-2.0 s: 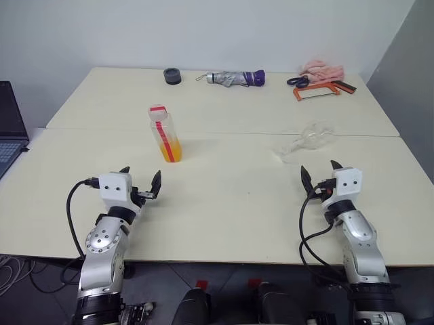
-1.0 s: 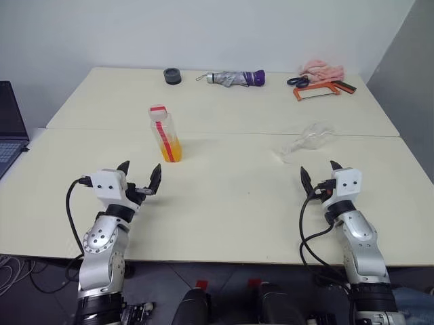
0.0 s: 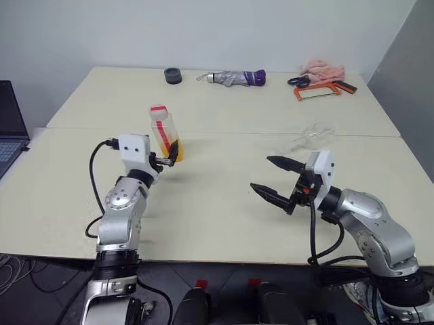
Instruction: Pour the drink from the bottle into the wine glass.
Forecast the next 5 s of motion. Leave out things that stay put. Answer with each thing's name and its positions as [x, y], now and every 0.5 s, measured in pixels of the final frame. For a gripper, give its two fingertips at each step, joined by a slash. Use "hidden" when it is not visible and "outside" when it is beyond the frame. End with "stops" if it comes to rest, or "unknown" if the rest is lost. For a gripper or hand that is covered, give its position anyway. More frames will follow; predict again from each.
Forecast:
clear bottle with orange drink: [166, 137] [166, 137] [166, 137] [166, 137] [167, 136] [174, 137] [244, 168] [252, 176] [251, 177] [251, 179] [252, 175]
white bottle cap with red stripe: [158, 112] [158, 112] [158, 112] [158, 112] [159, 111] [168, 112] [243, 142] [254, 153] [254, 156] [256, 159] [257, 153]
left gripper: [147, 136]/[178, 139] [151, 127]/[181, 130] [153, 118]/[182, 121] [153, 116]/[182, 118] [157, 118]/[176, 120] [163, 118]/[182, 121] [254, 147]/[261, 160] [261, 161]/[267, 177] [262, 162]/[267, 178] [263, 164]/[269, 180] [264, 160]/[270, 176]
right gripper: [250, 183]/[267, 158] [248, 180]/[263, 154] [246, 177]/[262, 150] [243, 174]/[259, 147] [243, 175]/[258, 148] [245, 175]/[260, 148] [257, 167]/[278, 138] [238, 159]/[260, 133] [239, 159]/[254, 140] [242, 162]/[251, 145] [241, 154]/[259, 137]

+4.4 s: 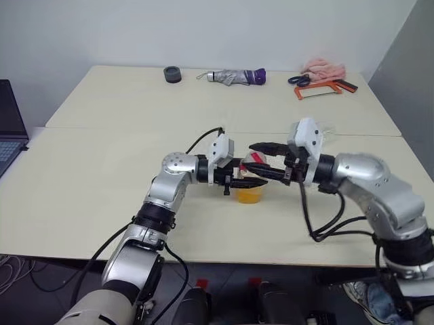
clear bottle with orange drink: [251, 180] [252, 176] [253, 172] [254, 170] [255, 171] [254, 169] [256, 167] [257, 167] [255, 168] [251, 169] [250, 168]
white bottle cap with red stripe: [256, 160] [257, 154] [257, 149] [259, 147] [260, 147] [260, 146] [262, 144] [263, 144] [260, 144] [256, 144] [255, 144]
left gripper: [262, 165]/[269, 181] [264, 161]/[269, 177] [265, 157]/[270, 172] [265, 155]/[271, 170] [266, 156]/[272, 172] [266, 154]/[272, 170] [268, 152]/[274, 168] [269, 153]/[274, 169] [267, 152]/[272, 169] [262, 153]/[268, 170] [261, 153]/[267, 170]
right gripper: [242, 164]/[249, 146] [241, 156]/[257, 138] [240, 148]/[266, 130] [242, 147]/[264, 131] [248, 154]/[260, 135] [246, 152]/[265, 132] [243, 143]/[272, 128] [248, 142]/[262, 134] [246, 152]/[254, 132] [238, 152]/[257, 125] [237, 153]/[256, 126]

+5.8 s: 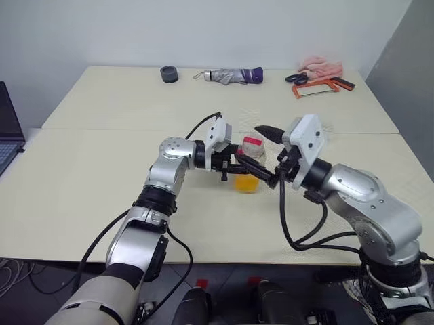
clear bottle with orange drink: [249, 167] [249, 168] [249, 168] [249, 168] [249, 168] [247, 169] [245, 171] [238, 165] [230, 158] [182, 142] [136, 132]
white bottle cap with red stripe: [253, 144] [253, 144] [253, 144] [253, 144] [253, 144] [271, 109] [294, 66] [248, 88] [205, 98] [219, 90] [223, 92]
left gripper: [260, 152]/[265, 169] [260, 152]/[265, 169] [260, 152]/[265, 169] [260, 152]/[265, 169] [260, 152]/[265, 168] [258, 153]/[263, 169] [256, 156]/[261, 171] [248, 149]/[254, 163] [238, 140]/[246, 154] [179, 124]/[194, 131] [125, 116]/[147, 118]
right gripper: [235, 154]/[254, 128] [238, 149]/[259, 125] [242, 145]/[264, 123] [241, 150]/[262, 130] [242, 149]/[259, 132] [259, 137]/[270, 127] [279, 124]/[284, 121] [291, 163]/[295, 160] [295, 198]/[300, 194] [242, 185]/[253, 171] [194, 173]/[205, 154]

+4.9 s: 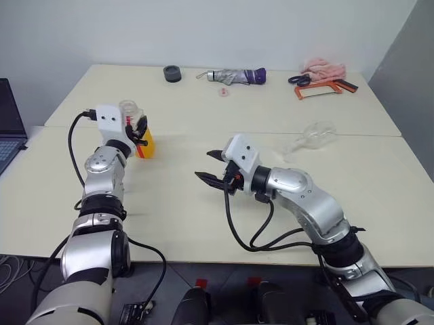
clear bottle with orange drink: [138, 132] [131, 131] [130, 131] [131, 132] [133, 131] [130, 132] [127, 133] [126, 134] [127, 135] [126, 136] [118, 139]
white bottle cap with red stripe: [224, 92] [221, 92] [221, 92] [221, 93] [222, 93] [220, 93] [218, 93] [217, 93] [217, 95] [216, 96] [209, 96]
clear wine glass: [306, 140] [306, 140] [306, 140] [306, 140] [306, 140] [304, 140] [302, 140] [299, 138] [296, 137] [282, 136] [225, 135]
left gripper: [126, 114]/[145, 115] [123, 125]/[154, 129] [124, 143]/[154, 146] [134, 159]/[163, 164] [180, 167]/[199, 182] [191, 169]/[205, 189] [202, 171]/[210, 196] [208, 172]/[214, 199] [211, 173]/[218, 200] [209, 172]/[217, 199] [188, 164]/[202, 186]
right gripper: [195, 172]/[206, 153] [191, 175]/[202, 156] [204, 183]/[215, 165] [231, 184]/[244, 169] [277, 162]/[286, 164] [278, 152]/[285, 152] [278, 141]/[284, 140] [276, 140]/[282, 138] [277, 146]/[282, 144] [267, 151]/[272, 149] [214, 153]/[219, 150]

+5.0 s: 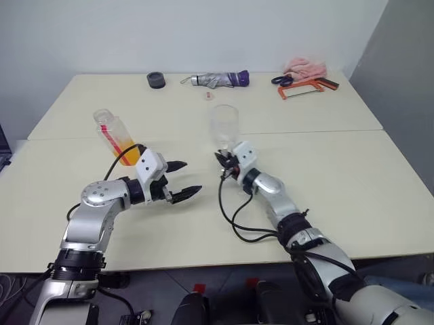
clear bottle with orange drink: [118, 139] [125, 135] [123, 136] [123, 136] [123, 136] [123, 136] [124, 136] [125, 136] [127, 136] [129, 135] [131, 134]
white bottle cap with red stripe: [209, 96] [215, 95] [214, 95] [214, 95] [214, 95] [214, 95] [214, 95] [215, 95] [216, 95] stops
clear wine glass: [225, 135] [206, 149] [210, 149] [209, 149] [210, 145] [207, 137] [206, 141] [207, 141] [209, 141] [211, 141] [213, 141]
left gripper: [188, 164]/[202, 186] [165, 167]/[184, 188] [167, 163]/[186, 184] [169, 165]/[188, 186] [167, 165]/[185, 186] [159, 163]/[180, 181] [152, 158]/[174, 176] [154, 156]/[177, 173] [156, 154]/[179, 170] [151, 154]/[176, 169] [135, 151]/[163, 162]
right gripper: [214, 153]/[219, 150] [200, 167]/[206, 162] [195, 176]/[214, 162] [200, 172]/[218, 159] [206, 162]/[214, 158] [205, 155]/[210, 152] [206, 160]/[213, 156] [217, 170]/[228, 158] [228, 180]/[242, 161] [233, 188]/[249, 162] [230, 193]/[245, 166]

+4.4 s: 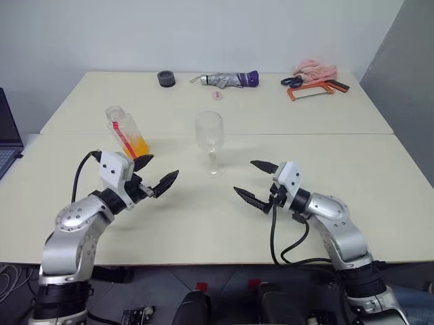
clear bottle with orange drink: [129, 135] [131, 134] [132, 134] [134, 133] [134, 133] [134, 133] [134, 133] [134, 133] [136, 133] [167, 113] [185, 103]
left gripper: [154, 155]/[179, 170] [138, 152]/[166, 163] [122, 149]/[152, 156] [113, 146]/[145, 150] [115, 146]/[146, 150] [115, 146]/[145, 150] [115, 138]/[144, 142] [120, 134]/[147, 138] [122, 131]/[144, 133] [158, 107]/[176, 116] [181, 91]/[190, 110]
right gripper: [233, 187]/[250, 161] [230, 192]/[246, 165] [228, 198]/[242, 169] [224, 199]/[238, 170] [221, 194]/[237, 167] [221, 196]/[237, 169] [217, 196]/[231, 165] [213, 191]/[228, 160] [211, 188]/[227, 158] [217, 172]/[237, 146] [223, 162]/[245, 139]

